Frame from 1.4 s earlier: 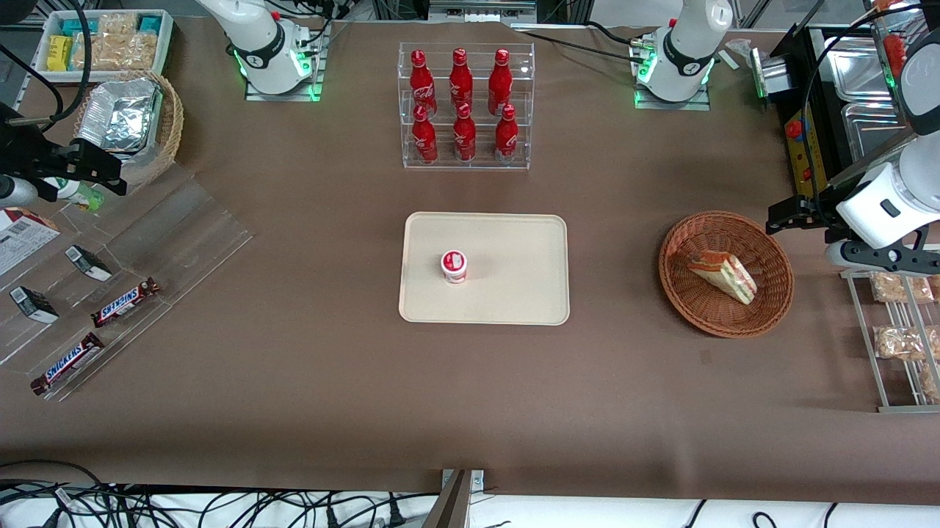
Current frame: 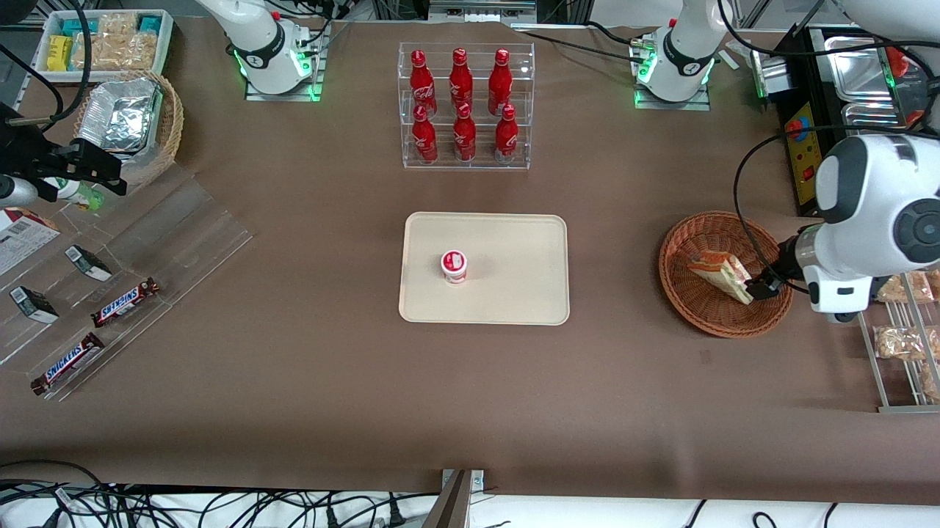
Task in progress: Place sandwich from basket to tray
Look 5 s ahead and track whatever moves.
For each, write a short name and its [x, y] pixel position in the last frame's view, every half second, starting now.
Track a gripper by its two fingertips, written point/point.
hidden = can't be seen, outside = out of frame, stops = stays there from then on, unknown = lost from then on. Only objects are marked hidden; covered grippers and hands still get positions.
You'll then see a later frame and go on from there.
wrapped triangular sandwich: [724, 274] [724, 274] [724, 274] [725, 276] [720, 272] [703, 258] [626, 255] [547, 256] [517, 258] [519, 261] [524, 262]
gripper: [750, 283]/[781, 249] [727, 281]/[749, 247] [718, 280]/[737, 247] [718, 275]/[730, 251] [726, 270]/[731, 260] [709, 251]/[720, 240] [617, 228]/[633, 220] [519, 226]/[536, 223] [501, 236]/[517, 233] [509, 240]/[525, 237] [516, 242]/[531, 240]

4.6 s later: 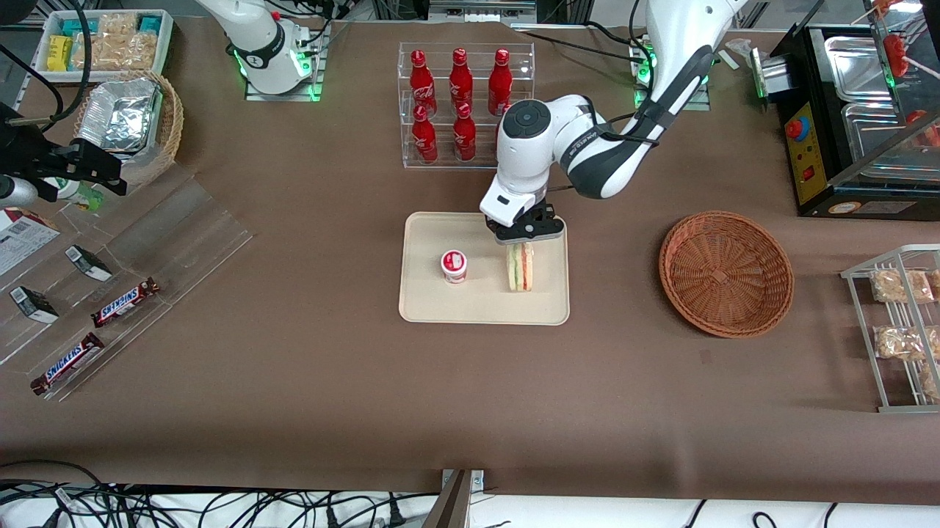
gripper: [510, 241]/[526, 238] [516, 242]/[531, 240] [516, 247]/[531, 244] [516, 247]/[531, 245] [516, 247]/[533, 244] [509, 248]/[539, 241] [506, 254]/[545, 239] [545, 255]/[590, 236] [592, 258]/[641, 241] [696, 253]/[751, 247] [791, 247]/[846, 256]

